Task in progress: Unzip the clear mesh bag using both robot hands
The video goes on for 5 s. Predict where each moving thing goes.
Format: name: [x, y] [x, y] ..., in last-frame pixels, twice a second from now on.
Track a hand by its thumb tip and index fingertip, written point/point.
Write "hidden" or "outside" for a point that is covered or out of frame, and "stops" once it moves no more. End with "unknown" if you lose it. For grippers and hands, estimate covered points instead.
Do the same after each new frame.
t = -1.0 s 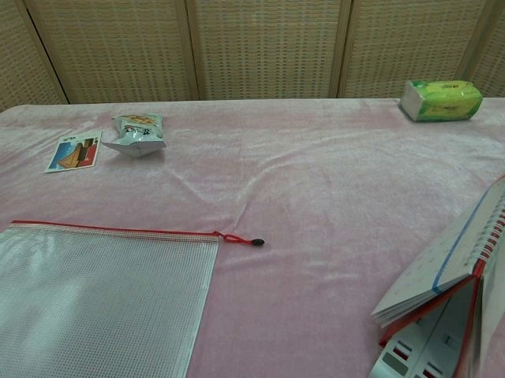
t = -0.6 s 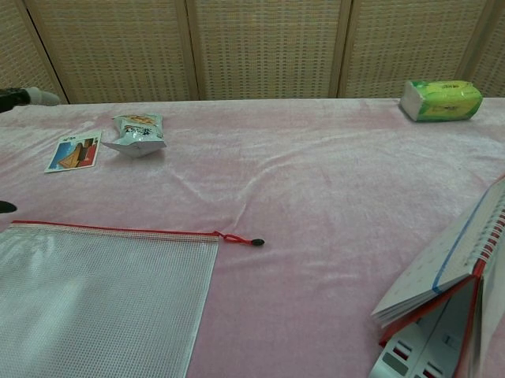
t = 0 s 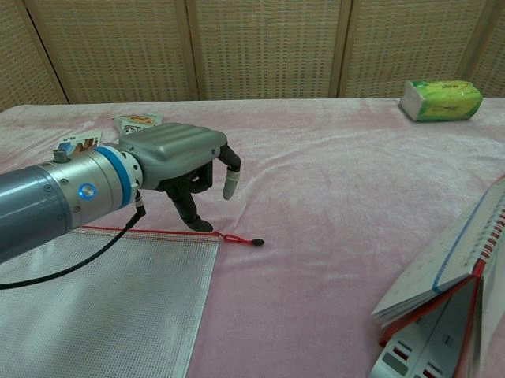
clear mesh bag with red zipper: [85, 307] [85, 307] [85, 307] [85, 307] [85, 307] [85, 307] [101, 294] [124, 262] [155, 237] [186, 218] [208, 209]
left robot hand: [211, 228]/[226, 198] [235, 242]/[246, 220] [239, 248]/[248, 230] [243, 250]/[249, 236] [245, 242]/[249, 237] [244, 222]/[248, 218] [226, 161]/[231, 157] [217, 109]/[222, 105] [241, 79]/[245, 74] [262, 54]/[266, 47] [286, 43]/[290, 37]
right robot hand: outside outside outside outside outside outside outside outside [410, 130]/[374, 81] [333, 128]/[309, 100] [297, 113]/[284, 100]

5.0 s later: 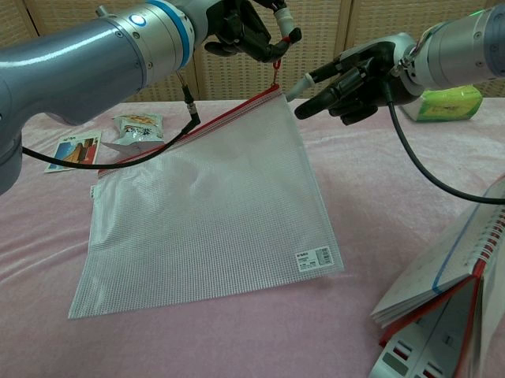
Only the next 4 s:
clear mesh bag with red zipper: [208, 209] [220, 206] [225, 207] [245, 197] [247, 187] [258, 162] [263, 141] [258, 131] [243, 176]
left robot hand: [286, 43]/[290, 37] [301, 43]/[305, 35] [305, 43]/[309, 35] [296, 38]/[299, 31] [255, 61]/[259, 55] [206, 74]/[211, 70] [151, 80]/[155, 76] [110, 76]/[113, 72] [101, 89]/[100, 35]
right robot hand: [297, 113]/[284, 100] [281, 109]/[278, 98] [279, 113]/[282, 103] [287, 101]/[288, 96] [286, 82]/[287, 78] [297, 54]/[300, 50] [318, 38]/[320, 34] [333, 31]/[336, 27] [342, 49]/[338, 25]

